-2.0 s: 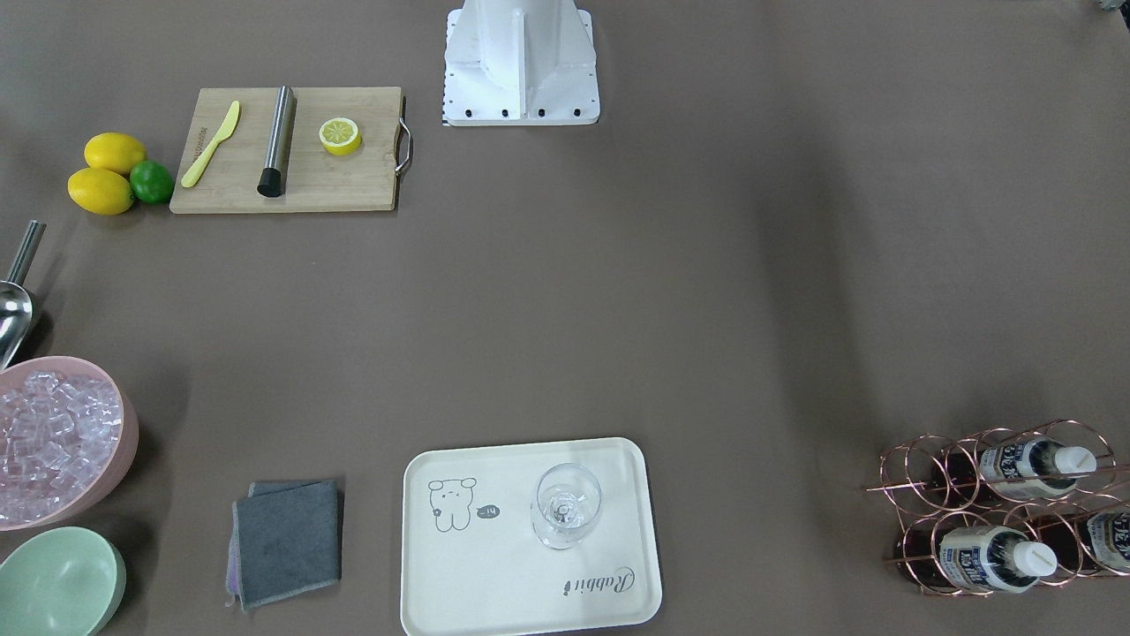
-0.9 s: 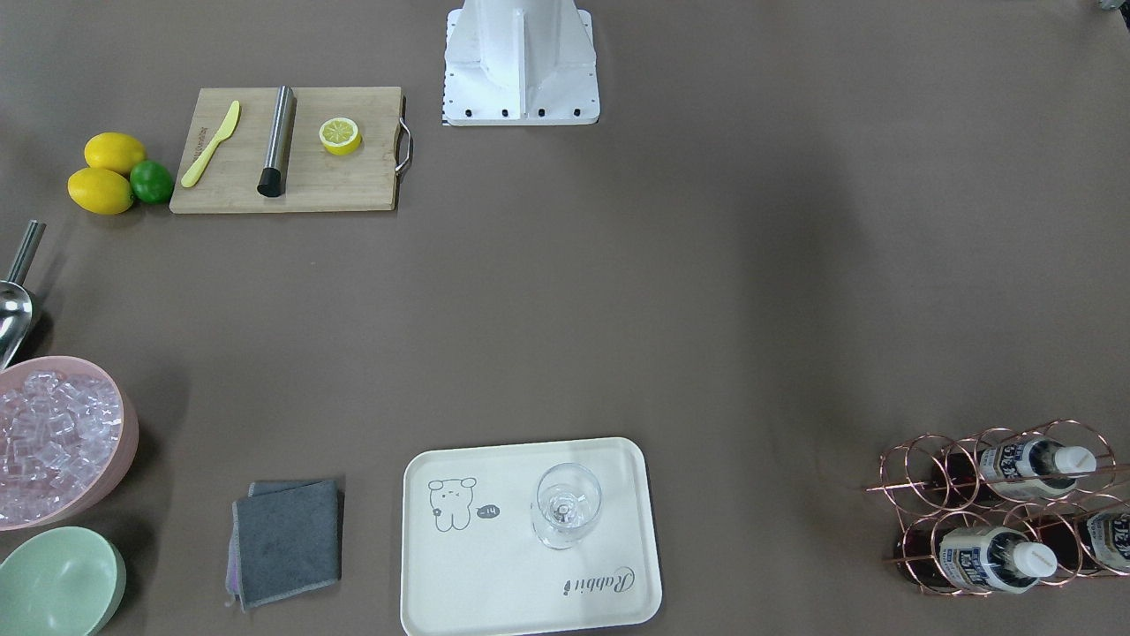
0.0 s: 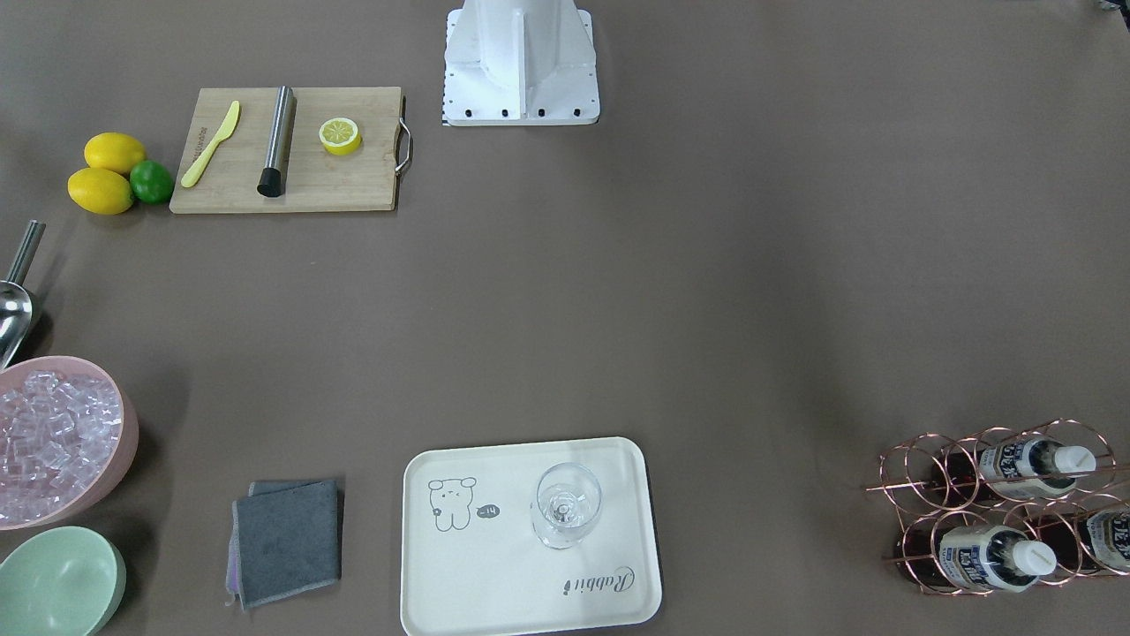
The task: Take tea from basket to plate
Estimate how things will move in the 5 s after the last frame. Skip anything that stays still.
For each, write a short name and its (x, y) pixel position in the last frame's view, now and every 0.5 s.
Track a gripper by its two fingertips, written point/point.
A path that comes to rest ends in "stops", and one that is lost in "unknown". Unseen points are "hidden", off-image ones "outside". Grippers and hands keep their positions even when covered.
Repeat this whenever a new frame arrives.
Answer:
copper wire basket: (1024, 507) (1024, 507) (1024, 507) (1024, 506) (1024, 493) (1024, 481) (1013, 454) (937, 345) (852, 317) (765, 308) (702, 257)
tea bottle with white cap: (976, 558) (976, 558) (976, 558) (977, 558) (982, 550) (988, 542) (979, 519) (890, 404) (804, 372) (719, 358) (653, 303)
tea bottle with white cap: (1012, 470) (1012, 470) (1012, 470) (1012, 469) (1016, 457) (1020, 445) (1013, 419) (937, 310) (854, 283) (768, 274) (706, 223)
tea bottle with white cap: (1109, 541) (1109, 541) (1109, 541) (1109, 540) (1112, 525) (1115, 511) (1108, 483) (1045, 376) (957, 348) (864, 336) (793, 280)
robot's left gripper: outside outside outside outside outside outside outside outside/(1113, 271) (945, 231)/(929, 211) (806, 205)/(795, 187) (718, 160)/(708, 142)

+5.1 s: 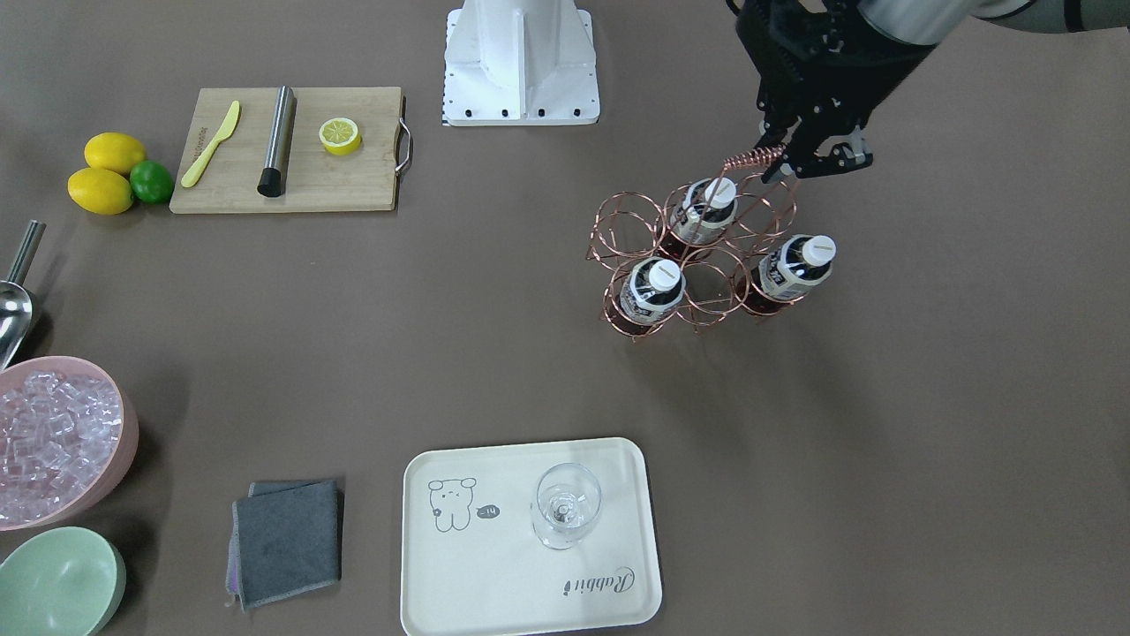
copper wire basket: (696, 251) (637, 234) (584, 222) (567, 243) stops
tea bottle with white cap: (646, 297) (586, 278) (530, 264) (511, 284) (505, 282) (503, 276) (503, 276) (503, 276) (503, 276) (502, 277) (493, 284)
tea bottle with white cap: (699, 217) (638, 202) (582, 192) (563, 212) stops
tea bottle with white cap: (786, 274) (723, 256) (666, 243) (646, 263) stops
robot's left gripper: (711, 157)/(701, 139) (647, 139)/(638, 121) (610, 137)/(603, 119) (588, 168)/(581, 150) (579, 179)/(573, 161) stops
robot's right gripper: outside outside outside (95, 222)/(26, 227) (215, 225)/(152, 220) (345, 210)/(282, 200) (451, 213)/(387, 193) (524, 254)/(459, 225) (539, 267)/(480, 242) (525, 259)/(497, 248) (507, 250)/(482, 239)

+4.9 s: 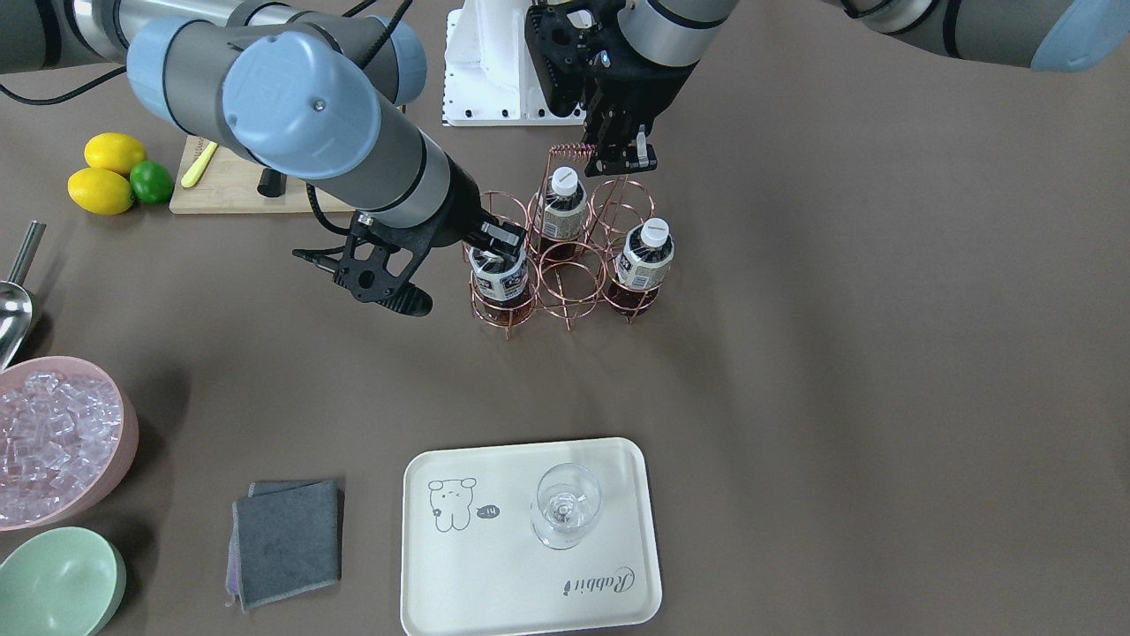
copper wire basket: (567, 246) (566, 246) (574, 244) (643, 233) (711, 223) (797, 227) (901, 247) (944, 305) (979, 369) (1002, 412) (1012, 433)
tea bottle with white cap: (501, 277) (447, 322) (403, 368) (420, 426) (436, 484) (448, 515) stops
tea bottle with white cap: (561, 212) (563, 212) (575, 210) (644, 198) (713, 186) (798, 190) (901, 210) (946, 267) (984, 330) (1007, 373) (1015, 397)
tea bottle with white cap: (643, 263) (644, 265) (655, 265) (731, 253) (806, 241) (895, 246) (999, 268) (1044, 327) (1080, 391) (1101, 436) (1106, 460)
robot's left gripper: (586, 183)/(579, 165) (586, 182)/(579, 164) (597, 170)/(591, 152) (672, 158)/(662, 140) (776, 127)/(762, 110) (951, 117)/(935, 100) (1062, 151)/(1047, 133) outside/(1115, 198) outside outside outside
robot's right gripper: (511, 253)/(486, 243) (469, 226)/(441, 214) (374, 318)/(341, 312) (380, 434)/(346, 432) (437, 467)/(403, 468) (450, 490)/(417, 494) (474, 483)/(438, 488) (478, 478)/(391, 493) (323, 450)/(224, 474) (113, 380)/(22, 396) outside

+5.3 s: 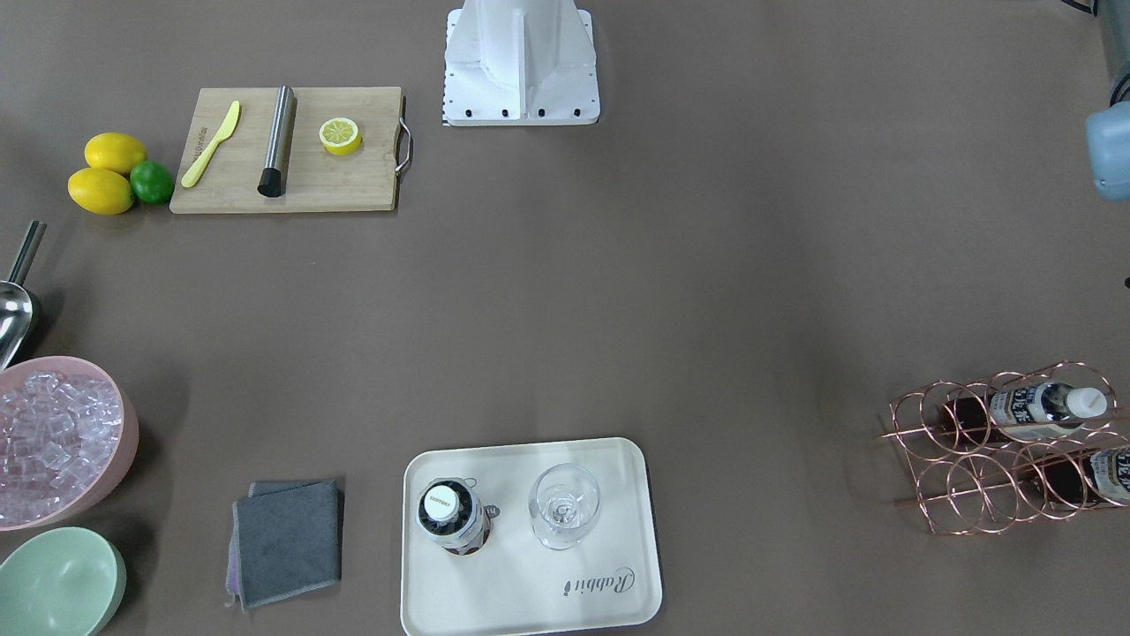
robot's left gripper: outside outside outside/(1125, 328) outside outside outside outside outside outside outside outside

